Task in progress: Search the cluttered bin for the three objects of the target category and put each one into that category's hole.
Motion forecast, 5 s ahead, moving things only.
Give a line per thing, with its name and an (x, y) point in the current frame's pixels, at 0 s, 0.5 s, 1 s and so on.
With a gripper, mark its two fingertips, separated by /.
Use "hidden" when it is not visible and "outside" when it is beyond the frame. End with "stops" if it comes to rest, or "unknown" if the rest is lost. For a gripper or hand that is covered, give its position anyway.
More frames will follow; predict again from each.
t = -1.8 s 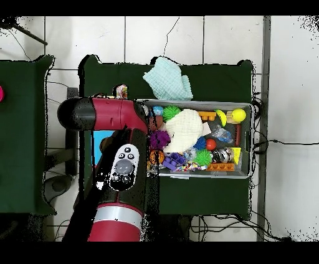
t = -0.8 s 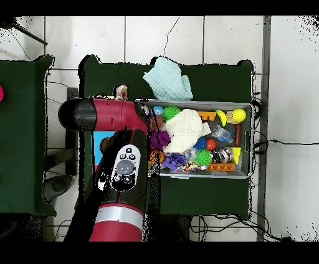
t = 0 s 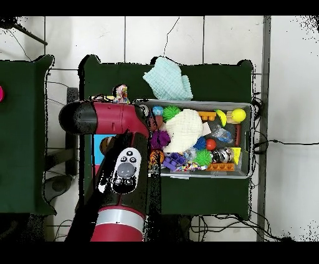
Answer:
multicolored polka-dot cloth: (116, 103) (116, 104) (116, 105) (116, 105) (119, 108) (119, 113) (118, 116) (115, 115) (111, 114) (111, 111) (115, 108)
gripper: (114, 105)/(114, 105) (114, 106)/(114, 106) (115, 108)/(115, 108) (115, 108)/(115, 108) (119, 111)/(119, 111) (123, 122)/(123, 122) (120, 126)/(120, 126) (112, 123)/(112, 123) (105, 117)/(105, 117) (110, 116)/(110, 116) (116, 108)/(116, 108)

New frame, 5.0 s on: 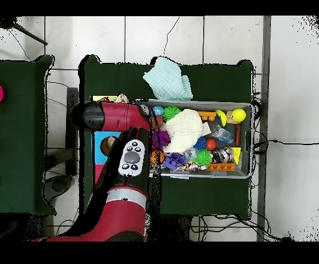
gripper: (116, 108)/(116, 108) (117, 110)/(117, 110) (118, 110)/(118, 110) (118, 111)/(118, 111) (118, 111)/(118, 111) (118, 111)/(118, 111) (118, 111)/(118, 111) (118, 111)/(118, 111) (117, 111)/(117, 111) (122, 106)/(122, 106) (129, 97)/(129, 97)

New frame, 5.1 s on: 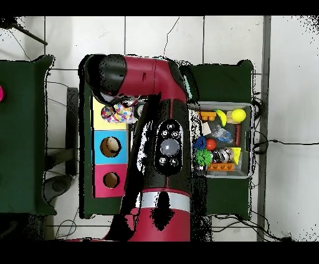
gripper: (130, 96)/(130, 96) (130, 92)/(130, 92) (130, 93)/(130, 93) (131, 94)/(131, 94) (127, 96)/(127, 96) (121, 103)/(121, 103) (123, 107)/(123, 107) (125, 106)/(125, 106) stops

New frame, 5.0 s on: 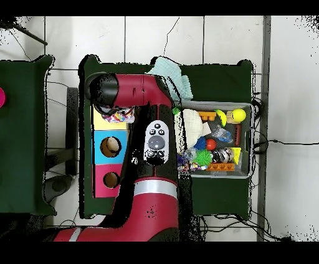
gripper: (126, 104)/(126, 104) (124, 104)/(124, 104) (116, 114)/(116, 114) (114, 117)/(114, 117) (114, 114)/(114, 114) (111, 110)/(111, 110) (112, 109)/(112, 109) (113, 109)/(113, 109) (119, 111)/(119, 111) (119, 112)/(119, 112) (123, 108)/(123, 108)

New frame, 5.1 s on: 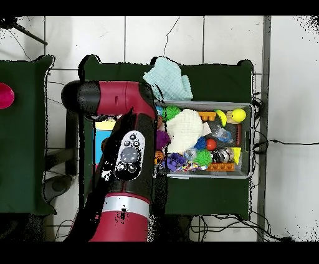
gripper: (125, 107)/(125, 107) (131, 106)/(131, 106) (126, 110)/(126, 110) (126, 109)/(126, 109) (126, 109)/(126, 109) (126, 109)/(126, 109) (126, 109)/(126, 109) (125, 105)/(125, 105) (128, 102)/(128, 102) (128, 102)/(128, 102) (124, 106)/(124, 106)

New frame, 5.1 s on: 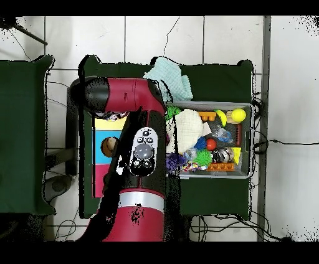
gripper: (124, 106)/(124, 106) (122, 106)/(122, 106) (121, 107)/(121, 107) (120, 107)/(120, 107) (120, 107)/(120, 107) (119, 110)/(119, 110) (116, 117)/(116, 117) (115, 116)/(115, 116) (114, 115)/(114, 115) (115, 114)/(115, 114) (118, 112)/(118, 112)

